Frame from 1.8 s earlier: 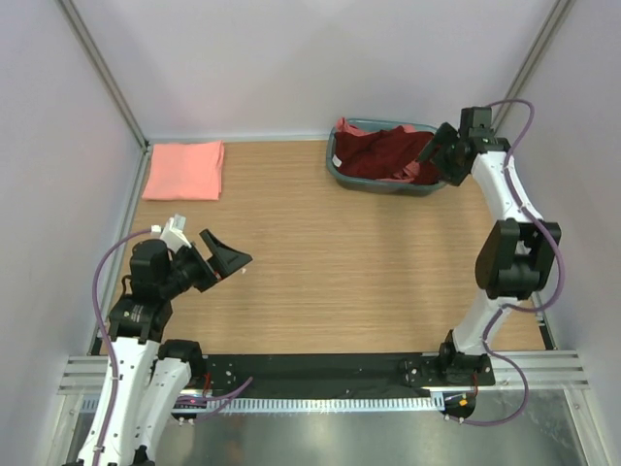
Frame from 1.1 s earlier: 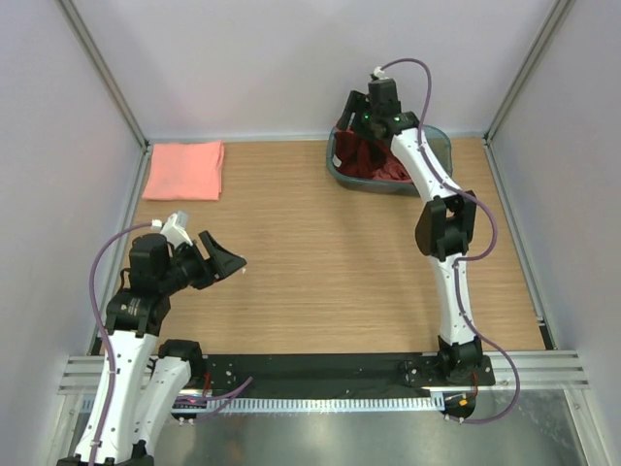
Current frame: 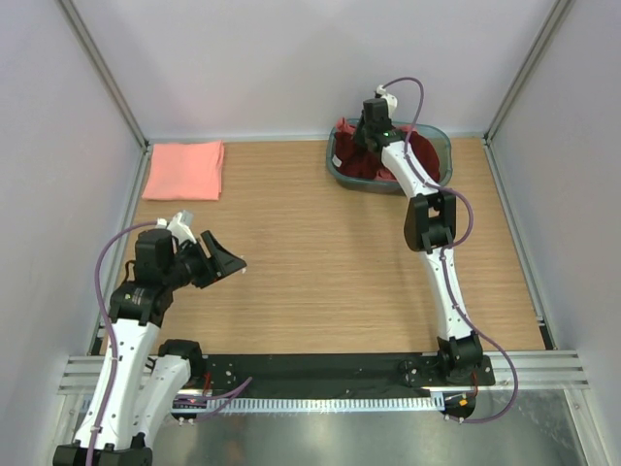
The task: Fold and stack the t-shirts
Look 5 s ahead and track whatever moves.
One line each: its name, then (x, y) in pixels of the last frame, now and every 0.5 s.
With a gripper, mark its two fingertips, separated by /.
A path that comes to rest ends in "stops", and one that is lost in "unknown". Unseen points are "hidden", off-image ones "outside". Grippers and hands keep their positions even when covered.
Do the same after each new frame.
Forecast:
dark red t-shirt: (386, 153) (390, 132) (398, 93) (398, 145) (374, 240) (363, 283) (362, 286) (361, 289) (329, 250) (291, 216) (287, 224)
robot's left gripper: (231, 269)/(244, 261) (232, 268)/(246, 260) (230, 263)/(245, 254) (229, 262)/(244, 251) (217, 250)/(235, 237) (224, 259)/(240, 244) (228, 266)/(243, 252) (230, 275)/(244, 261) (227, 274)/(243, 261) (213, 262)/(230, 249) (206, 252)/(226, 238)
robot's right gripper: (353, 136)/(358, 138) (360, 120)/(360, 120) outside outside (382, 52)/(386, 54) (343, 272)/(361, 273) (303, 317)/(322, 309) (318, 304)/(321, 303) (307, 212)/(307, 212) (206, 111)/(206, 111) (307, 109)/(307, 109)

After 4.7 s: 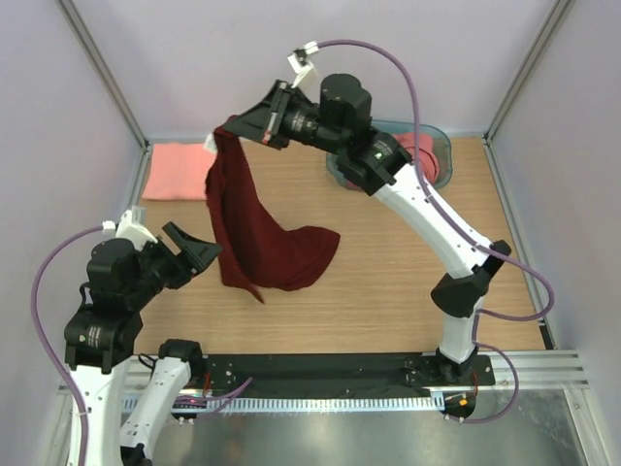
dark red t-shirt: (260, 228) (312, 219) (339, 232) (344, 235) (349, 239) (348, 252) (333, 278) (307, 269) (294, 265) stops
robot's left gripper: (201, 257)/(220, 243) (219, 250)/(239, 236) (264, 263)/(293, 260) (283, 265)/(308, 266) (295, 258)/(306, 258) (282, 262)/(282, 262) (232, 250)/(232, 250) (204, 247)/(204, 247) (186, 265)/(214, 253) (203, 275)/(223, 266) (209, 285)/(230, 274)
robot's right gripper: (227, 124)/(227, 124) (365, 140)/(365, 140) (401, 224)/(401, 224) (407, 211)/(407, 211) (419, 215)/(419, 215) (428, 213)/(428, 213) (453, 233)/(453, 233) (417, 212)/(417, 212) (379, 223)/(405, 225) (354, 266)/(375, 269) (366, 261)/(368, 261)

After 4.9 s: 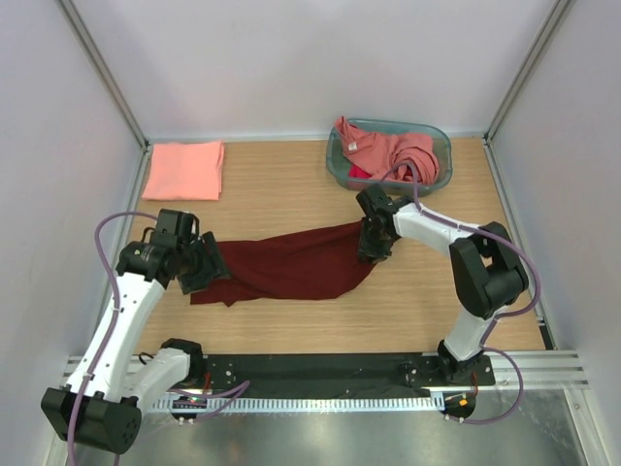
dark red t-shirt: (292, 265) (294, 270) (296, 271) (296, 272) (297, 271) (299, 270) (302, 267) (302, 267) (302, 267) (311, 272) (312, 273)
robot's left gripper: (209, 284)/(230, 274) (209, 285)/(230, 275) (209, 284)/(230, 275) (211, 285)/(231, 276) (215, 288)/(235, 279) (217, 290)/(236, 281) (217, 293)/(237, 282) (224, 294)/(242, 282) (223, 294)/(242, 282) stops
robot's right gripper: (362, 261)/(370, 262) (388, 270)/(388, 270) (340, 203)/(351, 207) (362, 254)/(374, 255) (342, 274)/(363, 277) (379, 230)/(383, 231) (368, 248)/(390, 252) (350, 275)/(363, 276) (355, 273)/(355, 273) (322, 315)/(325, 314) (339, 317)/(344, 316)

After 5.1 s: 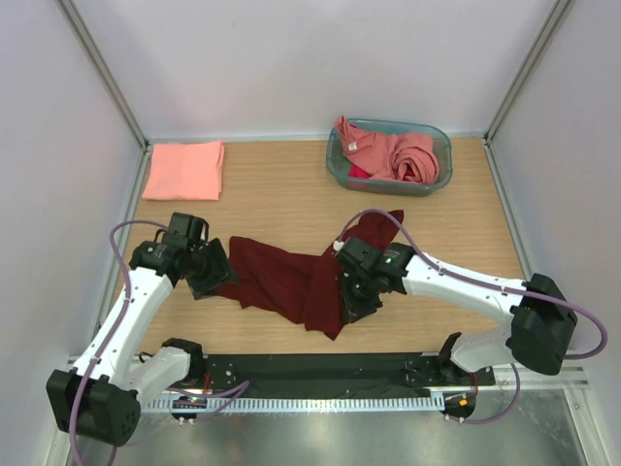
robot's left gripper: (219, 292)/(238, 280) (221, 291)/(239, 280) (220, 291)/(239, 280) (220, 293)/(239, 282) (220, 294)/(239, 283) (220, 294)/(239, 284) (222, 297)/(240, 286) (222, 297)/(241, 286) (222, 296)/(242, 284) (210, 293)/(226, 279) (206, 299)/(219, 287)
robot's right gripper: (346, 321)/(350, 320) (348, 333)/(350, 332) (328, 330)/(330, 330) (328, 339)/(335, 337) (340, 332)/(345, 330) (380, 338)/(381, 338) (375, 331)/(392, 330) (378, 326)/(391, 327) (380, 329)/(381, 329) (393, 326)/(393, 326) (395, 326)/(395, 326)

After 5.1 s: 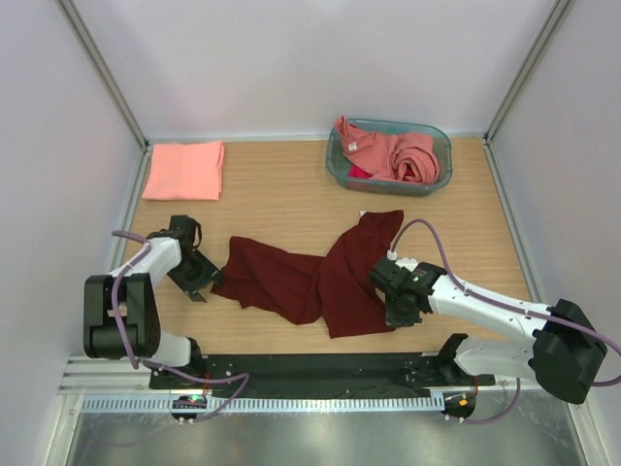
dark red t-shirt: (318, 277) (317, 275) (315, 272) (292, 250) (320, 233) (304, 260) (281, 287) (305, 273) (307, 278) (283, 274) (259, 179)
robot's left gripper: (206, 299)/(219, 287) (211, 295)/(217, 289) (211, 278)/(211, 278) (178, 199)/(178, 199) (133, 162)/(133, 162) (21, 201)/(21, 201) (3, 167)/(3, 167) (24, 164)/(24, 164) outside outside outside
robot's right gripper: (395, 326)/(395, 326) (395, 326)/(395, 326) (393, 301)/(393, 301) (427, 201)/(427, 201) (525, 179)/(525, 179) (586, 197)/(586, 197) (598, 188)/(598, 188) (591, 195)/(591, 195) (612, 223)/(612, 223) outside outside

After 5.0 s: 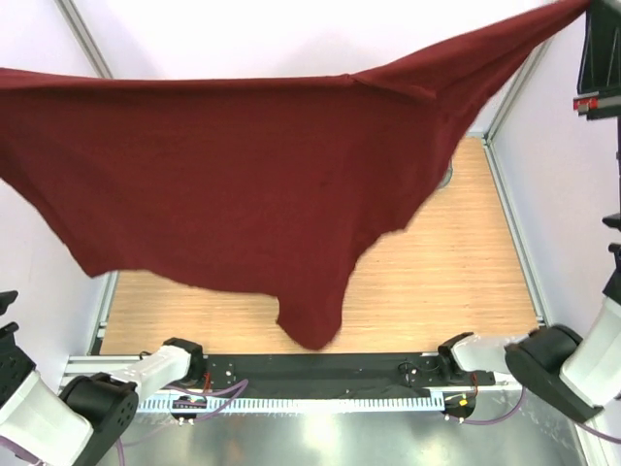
dark red t-shirt: (257, 170) (308, 173) (289, 252) (315, 281) (318, 259) (318, 258) (318, 263) (318, 264) (316, 267) (312, 273) (309, 294)
robot's left gripper: outside outside (9, 83)/(9, 83) (193, 181)/(193, 181) (208, 184)/(208, 184) (206, 182)/(206, 182) (213, 207)/(214, 207) (202, 240)/(215, 232) (213, 269)/(223, 261) (205, 283)/(214, 272) (190, 309)/(203, 294)
robot's right gripper: outside outside (587, 37)/(587, 37) (440, 157)/(440, 157) (422, 168)/(422, 168) (428, 176)/(428, 176) (422, 212)/(422, 212) (398, 248)/(424, 249) (347, 296)/(371, 290) (340, 324)/(363, 316) (337, 322)/(363, 314)

